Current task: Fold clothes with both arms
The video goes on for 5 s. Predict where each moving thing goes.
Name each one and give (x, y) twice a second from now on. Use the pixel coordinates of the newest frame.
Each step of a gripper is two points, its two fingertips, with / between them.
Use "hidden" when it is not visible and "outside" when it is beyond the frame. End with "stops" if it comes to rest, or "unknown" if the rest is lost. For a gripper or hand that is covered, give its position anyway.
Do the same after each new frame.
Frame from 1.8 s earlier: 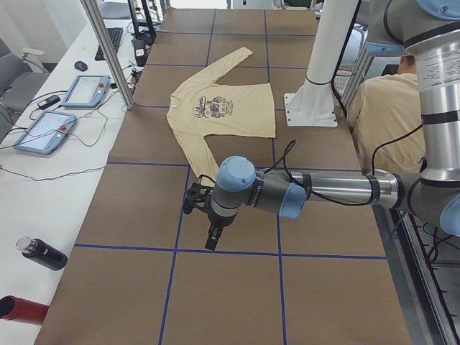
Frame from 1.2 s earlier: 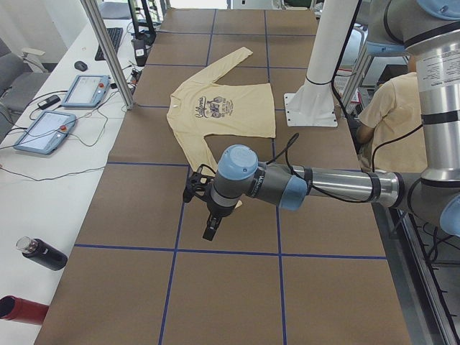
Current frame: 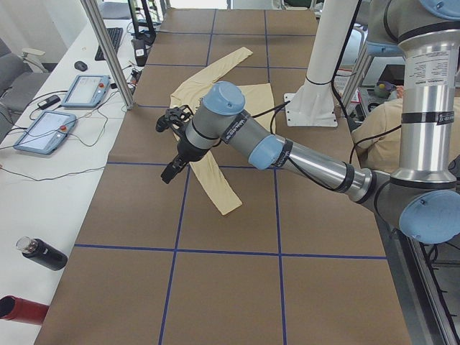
robot's right gripper: outside (228, 5)/(225, 1) (230, 31)/(230, 25) (238, 41)/(239, 36) (241, 47)/(241, 42) (241, 49)/(241, 44) (241, 50)/(242, 45) stops

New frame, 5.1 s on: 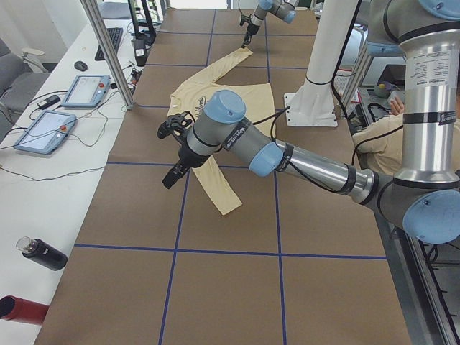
robot's right gripper: (242, 48)/(242, 48) (243, 49)/(243, 44) (243, 50)/(243, 45) (243, 50)/(242, 47) (242, 48)/(242, 48) (238, 42)/(238, 42) (224, 37)/(224, 37) (200, 42)/(200, 42) (186, 63)/(186, 63) (181, 89)/(181, 89) (185, 102)/(185, 102)

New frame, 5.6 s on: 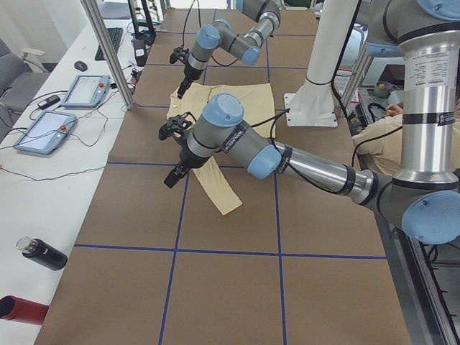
robot's left gripper: (169, 186)/(187, 168) (177, 171)/(195, 156) (188, 172)/(201, 156) (197, 187)/(205, 170) (204, 202)/(212, 185) (214, 207)/(220, 194) (218, 213)/(223, 201) (219, 215)/(224, 204) (220, 215)/(224, 206) (222, 213)/(225, 207) (225, 200)/(225, 200)
robot's right gripper: (180, 99)/(187, 89) (178, 76)/(183, 65) (196, 51)/(196, 42) (212, 33)/(209, 24) (221, 23)/(217, 16) stops

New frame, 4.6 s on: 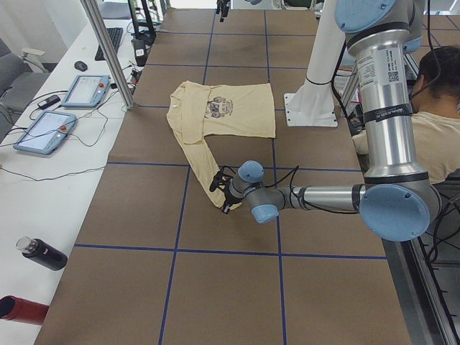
yellow long-sleeved shirt: (216, 124) (216, 121) (216, 118) (216, 115) (217, 112) (218, 110) stops
robot's left gripper: (223, 209)/(224, 207) (225, 194)/(225, 193) (214, 152)/(214, 152) (203, 108)/(203, 108) (192, 81)/(192, 81) (194, 61)/(194, 61) (204, 56)/(204, 55) (196, 66)/(196, 66) (190, 82)/(190, 82) (189, 91)/(189, 91) (187, 105)/(190, 96)

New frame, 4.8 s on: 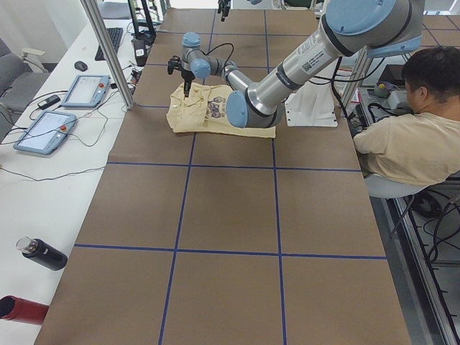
robot's left gripper: (187, 99)/(188, 93) (193, 111)/(199, 99) (218, 119)/(224, 105) (247, 124)/(250, 111) (260, 132)/(262, 119) (267, 136)/(268, 127) (276, 137)/(276, 129) (277, 138)/(278, 130) (276, 138)/(276, 131) stops
robot's right gripper: (222, 21)/(219, 14) (223, 25)/(221, 18) (236, 42)/(236, 36) (255, 59)/(256, 53) (261, 64)/(262, 57) (261, 68)/(262, 60) stops

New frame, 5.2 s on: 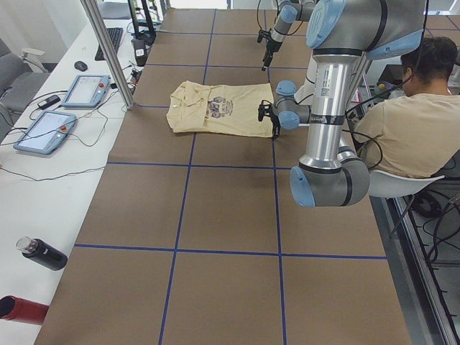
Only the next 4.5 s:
yellow long-sleeved shirt: (220, 109) (220, 109) (220, 109) (220, 109) (220, 109) (220, 109) (221, 107) (224, 104) (230, 103) (239, 105)
robot's left gripper: (273, 139)/(274, 133) (273, 134)/(273, 134) (273, 133)/(273, 133) (273, 133)/(273, 132) (273, 132)/(273, 132) (273, 132)/(273, 132) (273, 131)/(273, 131) (275, 122)/(275, 122) (290, 96)/(290, 96) (290, 93)/(290, 93)
robot's right gripper: (263, 70)/(263, 62) (262, 73)/(263, 65) (265, 81)/(266, 73) (268, 86)/(268, 81) (269, 87)/(269, 83) (269, 87)/(269, 83) (268, 86)/(268, 85) (265, 77)/(265, 77) (280, 56)/(280, 56) (283, 49)/(283, 49)

